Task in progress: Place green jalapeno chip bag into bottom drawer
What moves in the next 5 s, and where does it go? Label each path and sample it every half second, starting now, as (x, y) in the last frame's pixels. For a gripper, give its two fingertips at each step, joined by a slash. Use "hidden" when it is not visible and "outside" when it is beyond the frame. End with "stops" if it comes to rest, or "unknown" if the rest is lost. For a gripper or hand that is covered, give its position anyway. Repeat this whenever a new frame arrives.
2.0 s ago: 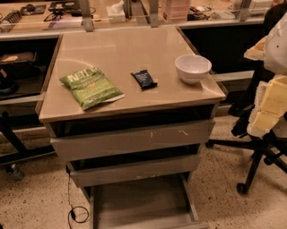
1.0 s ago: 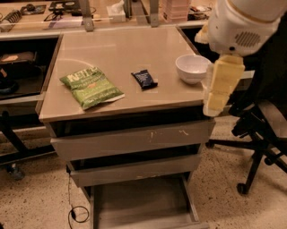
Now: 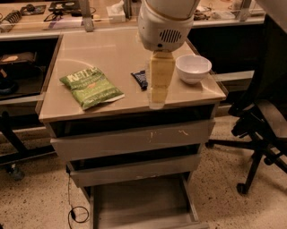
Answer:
robot gripper: (157, 107)/(142, 39) (148, 109)/(134, 45) (124, 110)/(109, 53) (124, 111)/(108, 54) (123, 107)/(107, 54) (122, 101)/(107, 54) (122, 98)/(107, 53) (115, 99)/(99, 56) (110, 99)/(96, 60) (105, 98)/(94, 66) (101, 97)/(93, 72)

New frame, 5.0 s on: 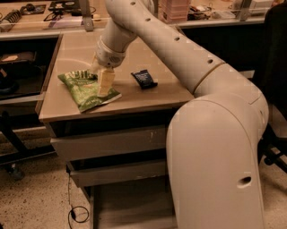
green jalapeno chip bag: (89, 89) (83, 83) (83, 83) (83, 83) (83, 83) (86, 84) (89, 85) (89, 86) (89, 88) stops
robot gripper: (101, 97)/(93, 72) (96, 88)/(94, 79) (96, 85)/(94, 80) (96, 85)/(94, 80) (96, 85)/(94, 80) (100, 93)/(93, 70) (104, 100)/(91, 59) (104, 100)/(92, 65) (104, 101)/(92, 71) (103, 100)/(93, 75) (102, 99)/(93, 77)

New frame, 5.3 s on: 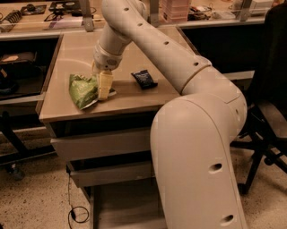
green jalapeno chip bag: (88, 90) (86, 88) (85, 87) (85, 89) (83, 97) (81, 102) (79, 106) (77, 116) (75, 142) (80, 152) (90, 171)
robot gripper: (101, 99)/(94, 78) (98, 94)/(94, 83) (96, 92)/(94, 85) (95, 95)/(93, 88) (94, 104)/(92, 96) (93, 109)/(91, 101) (91, 113)/(90, 105) (90, 124)/(89, 116) (89, 150)/(88, 142) (92, 161)/(91, 153) (101, 181)/(100, 173)

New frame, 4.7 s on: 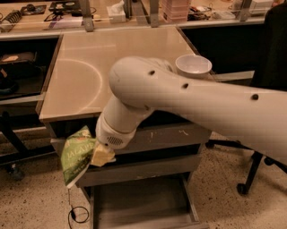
green jalapeno chip bag: (81, 155) (92, 175) (98, 187) (102, 198) (111, 205) (117, 209) (117, 212) (123, 214) (124, 213) (126, 212) (127, 212)
robot gripper: (93, 164)/(92, 156) (103, 185)/(102, 177) (108, 197)/(107, 190) (111, 208)/(110, 201) (119, 216)/(118, 210) (124, 220)/(123, 214) (124, 223)/(123, 216) (128, 225)/(127, 219) (129, 224)/(127, 218) (130, 223)/(129, 218) (131, 223)/(130, 218)

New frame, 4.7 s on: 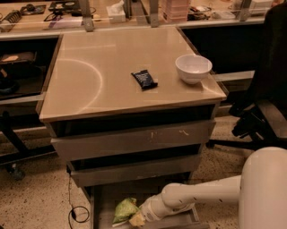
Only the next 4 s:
green jalapeno chip bag: (126, 212) (127, 212) (127, 213) (126, 212) (127, 210) (126, 207) (125, 205) stops
robot gripper: (131, 223)/(130, 217) (131, 223)/(130, 218) (131, 224)/(130, 218) (130, 223)/(128, 217) (129, 220)/(128, 215) (129, 217)/(127, 212) (127, 214)/(126, 210) stops

